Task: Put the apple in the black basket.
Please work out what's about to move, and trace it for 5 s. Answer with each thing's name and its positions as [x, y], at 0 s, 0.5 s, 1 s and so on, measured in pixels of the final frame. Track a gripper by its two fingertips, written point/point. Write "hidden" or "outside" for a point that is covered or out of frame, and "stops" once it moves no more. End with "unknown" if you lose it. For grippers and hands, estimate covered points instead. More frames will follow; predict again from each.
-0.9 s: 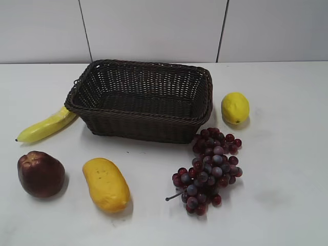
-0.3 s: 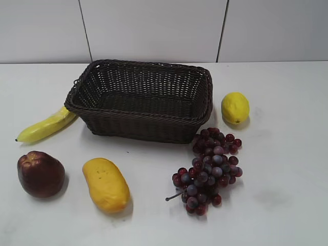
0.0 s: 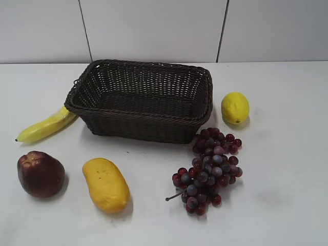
dark red apple: [41, 174] [41, 174] [41, 174] [41, 174] [41, 174] [41, 175] [40, 171] [41, 117] [90, 68] [119, 72] [126, 88]
black robot gripper: outside outside outside [28, 157]/[31, 146] [42, 165]/[40, 152] [50, 180]/[44, 165] [49, 183]/[42, 164] [52, 126]/[43, 110] [102, 72]/[94, 59] [129, 76]/[119, 64] [136, 91]/[121, 82]

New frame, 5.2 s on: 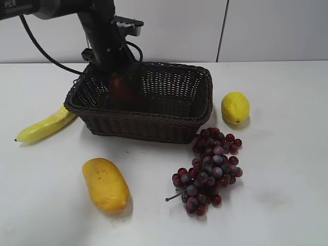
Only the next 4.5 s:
black robot gripper: [137, 93]/[120, 85] [139, 98]/[114, 88] [140, 101]/[110, 91] outside outside outside outside outside outside outside

